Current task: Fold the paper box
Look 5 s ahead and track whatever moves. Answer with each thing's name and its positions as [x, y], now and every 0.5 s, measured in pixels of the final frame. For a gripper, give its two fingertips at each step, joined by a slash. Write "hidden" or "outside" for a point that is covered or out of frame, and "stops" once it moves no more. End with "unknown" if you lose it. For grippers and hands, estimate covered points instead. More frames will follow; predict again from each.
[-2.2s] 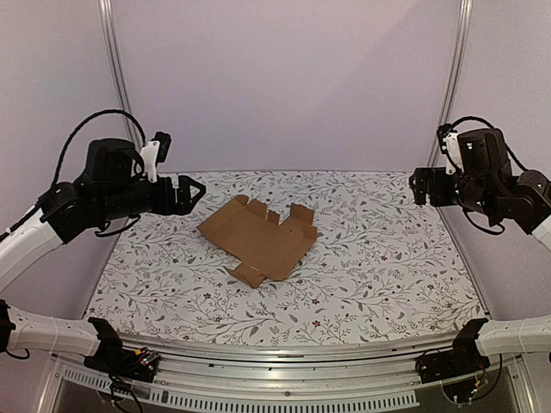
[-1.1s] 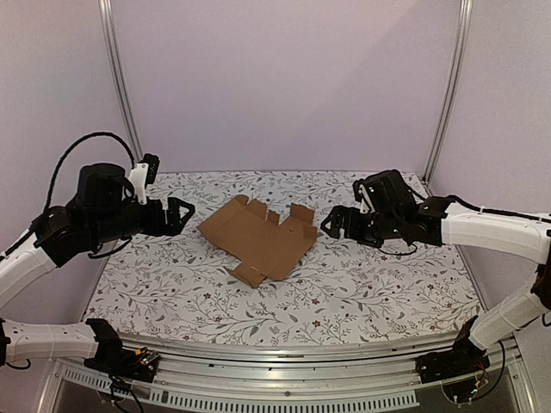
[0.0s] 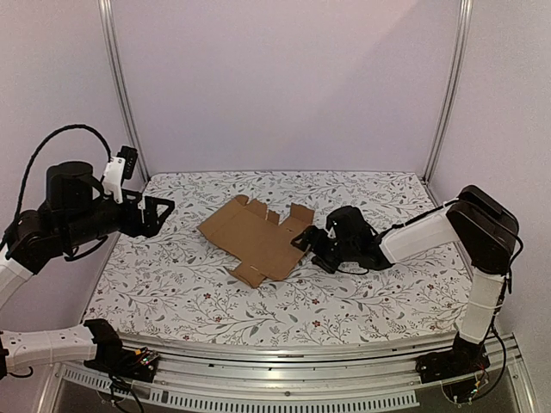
brown cardboard box blank: [258, 239] [258, 239] [257, 239] [257, 239] [264, 235] [289, 234] [319, 261] [331, 287] [317, 288] [304, 289] [301, 295]
robot's left gripper: [142, 197]/[174, 205] [142, 198]/[173, 205] [143, 198]/[174, 206] [142, 198]/[174, 205] [144, 188]/[176, 194] [141, 173]/[174, 177] [147, 170]/[177, 176] [165, 180]/[194, 186] [171, 201]/[201, 205] [188, 227]/[216, 227] [232, 244]/[233, 244]
robot's right gripper: [292, 242]/[312, 259] [290, 242]/[300, 257] [292, 249]/[296, 255] [294, 252]/[294, 253] [299, 229]/[299, 229] [326, 203]/[326, 203] [365, 244]/[365, 244] [346, 248]/[347, 248] [321, 243]/[321, 243] [300, 250]/[300, 249] [299, 256]/[299, 256]

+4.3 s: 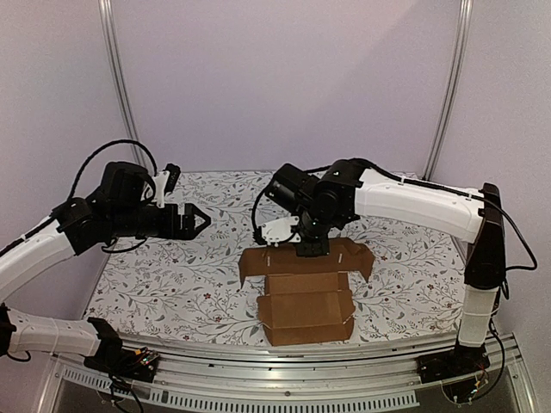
brown cardboard box blank: [306, 287] [302, 293] [298, 298] [293, 301] [284, 292] [281, 293] [281, 295] [283, 298] [278, 303] [271, 301] [272, 303]
robot's left gripper: [180, 220]/[209, 221] [217, 243]/[232, 243] [246, 244]/[246, 244] [253, 248]/[253, 248] [253, 251]/[253, 251] [257, 251]/[257, 251] [231, 245]/[232, 245] [214, 276]/[214, 276] [222, 278]/[222, 278] [235, 277]/[235, 277] [244, 285]/[244, 285]
robot's right gripper: [302, 244]/[302, 243] [297, 253]/[297, 252] [297, 259]/[297, 258] [294, 253]/[294, 253] [288, 246]/[288, 246] [285, 248]/[285, 247] [287, 249]/[287, 249] [289, 251]/[289, 250] [289, 254]/[289, 254] stops

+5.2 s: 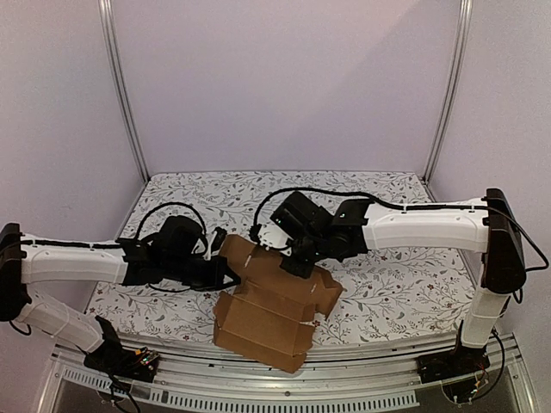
brown cardboard box blank: [273, 304] [285, 302] [295, 300] [295, 301] [298, 303] [299, 303] [299, 304] [300, 307] stops
robot's left gripper: [240, 282]/[240, 282] [213, 261]/[214, 261] [209, 262]/[209, 262] [224, 268]/[230, 269] [232, 270]/[239, 272] [240, 278]/[245, 281] [245, 286]/[251, 289] [247, 287]/[256, 292] [251, 289]/[263, 297] [252, 292]/[265, 301] [248, 290]/[262, 300]
robot's right gripper: [287, 256]/[287, 256] [292, 254]/[292, 254] [294, 254]/[294, 254] [289, 256]/[289, 256] [290, 258]/[290, 258] [290, 258]/[290, 258] [291, 258]/[291, 258] [293, 262]/[293, 261] [293, 265]/[293, 265] stops

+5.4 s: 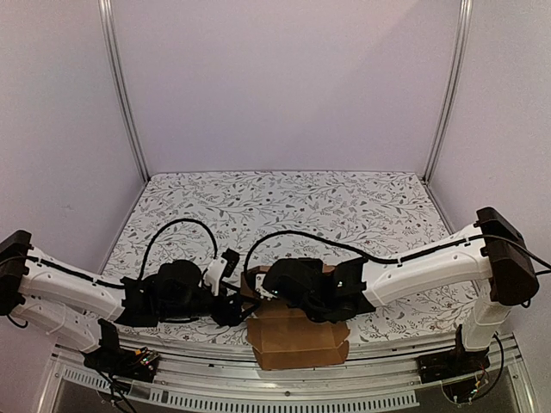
brown cardboard box blank: [299, 313] [299, 312] [300, 311] [301, 312] [303, 314] [301, 311] [296, 308] [294, 306] stops
robot's left gripper: [243, 293]/[260, 304] [245, 300]/[261, 312] [246, 302]/[263, 315] [241, 300]/[258, 312] [236, 301]/[252, 314] [225, 296]/[241, 309] [227, 296]/[245, 312] [236, 292]/[255, 308] [243, 290]/[260, 302] [239, 287]/[262, 299] [239, 281]/[265, 294]

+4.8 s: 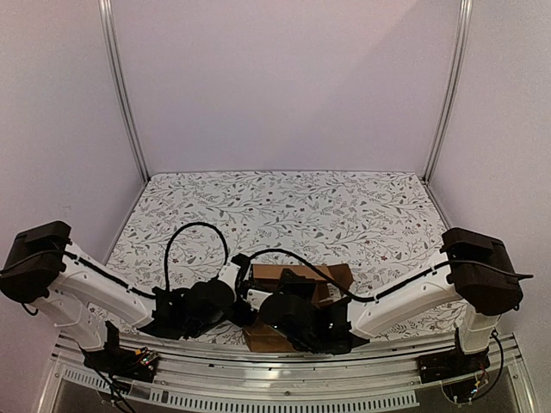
robot's left gripper: [239, 283]/[265, 296] [240, 279]/[263, 289] [243, 277]/[257, 282] [244, 271]/[257, 276] [232, 263]/[252, 270] [209, 251]/[232, 259] [201, 255]/[224, 264] [198, 257]/[221, 265] [201, 260]/[224, 269] [200, 260]/[223, 269] [196, 254]/[220, 263]
robot's right gripper: [286, 271]/[286, 271] [285, 270]/[285, 269] [284, 269]/[285, 267] [279, 276]/[284, 264] [287, 254]/[301, 231] [324, 238]/[344, 223] [328, 255]/[341, 249] [325, 266]/[334, 263] [332, 275]/[334, 275] [332, 264]/[332, 264] [325, 259]/[325, 259]

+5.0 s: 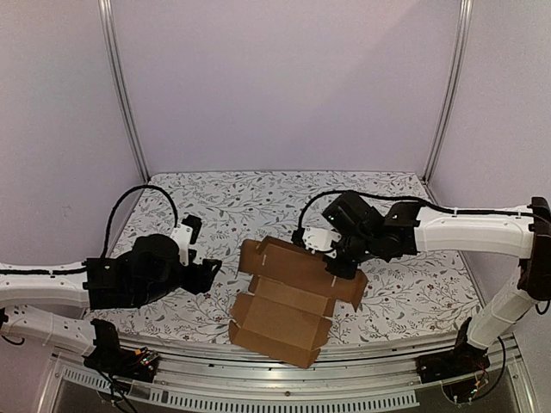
robot's left gripper: [196, 254]/[220, 263] [199, 262]/[222, 272] [212, 271]/[235, 281] [217, 275]/[240, 286] [225, 273]/[248, 285] [229, 271]/[251, 284] [227, 273]/[249, 286] [209, 268]/[225, 276] [224, 268]/[225, 268] [240, 268]/[240, 268] [239, 279]/[239, 279]
robot's right gripper: [325, 259]/[325, 259] [320, 252]/[320, 252] [318, 254]/[318, 254] [316, 258]/[316, 257] [316, 258]/[316, 258] [315, 260]/[315, 260] [315, 261]/[315, 260] [314, 261]/[314, 261] [313, 263]/[313, 262] stops

